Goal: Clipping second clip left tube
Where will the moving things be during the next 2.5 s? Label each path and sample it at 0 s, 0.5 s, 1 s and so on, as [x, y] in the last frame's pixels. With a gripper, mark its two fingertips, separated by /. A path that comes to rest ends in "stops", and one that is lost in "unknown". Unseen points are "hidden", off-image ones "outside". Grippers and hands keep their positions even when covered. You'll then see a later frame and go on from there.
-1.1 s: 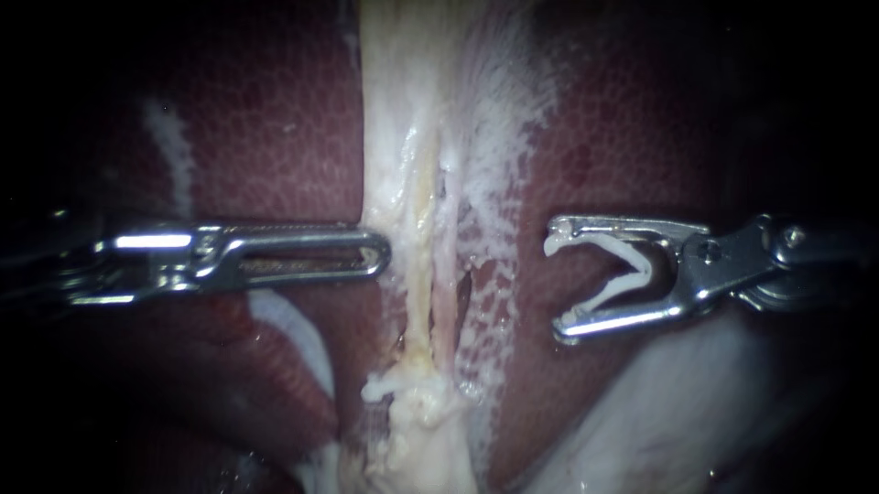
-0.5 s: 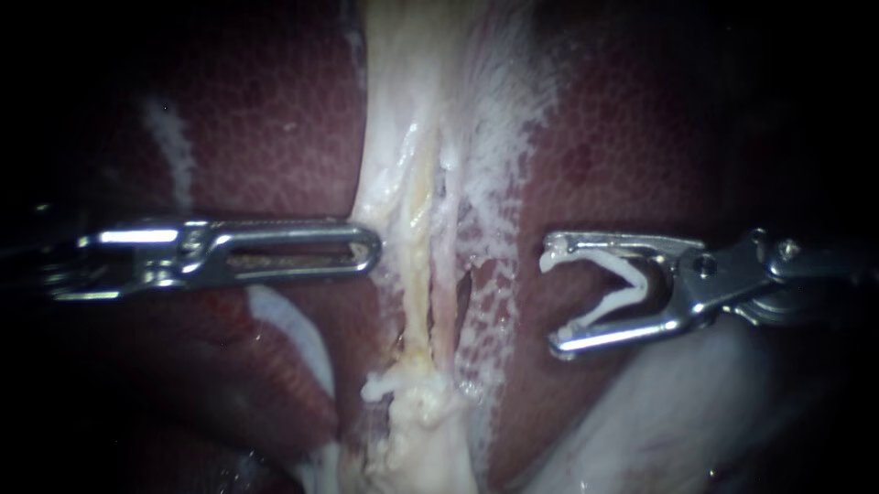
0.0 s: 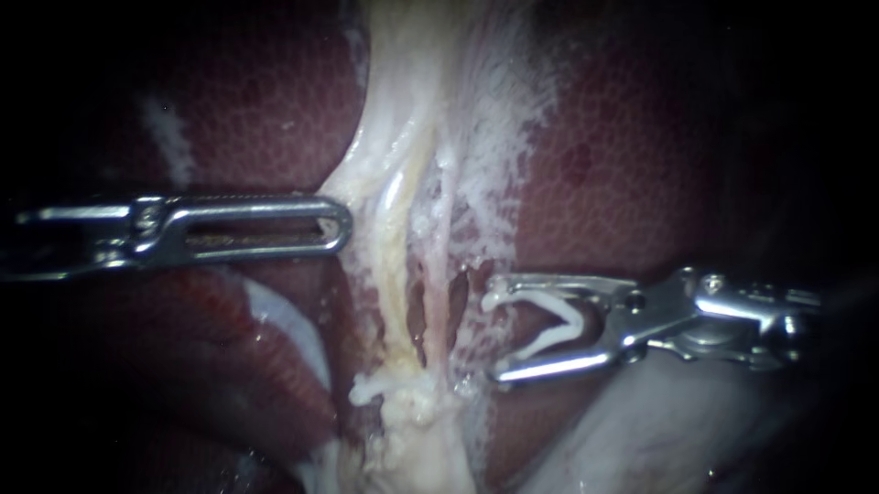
white surgical clip: [536, 329] [467, 346] [436, 364] [405, 383] [386, 382] [371, 370]
right gripper: [488, 285]/[493, 375] [424, 307]/[426, 392] [393, 329]/[391, 411] [361, 350]/[357, 429] [339, 358]/[338, 421] [320, 364]/[321, 381]

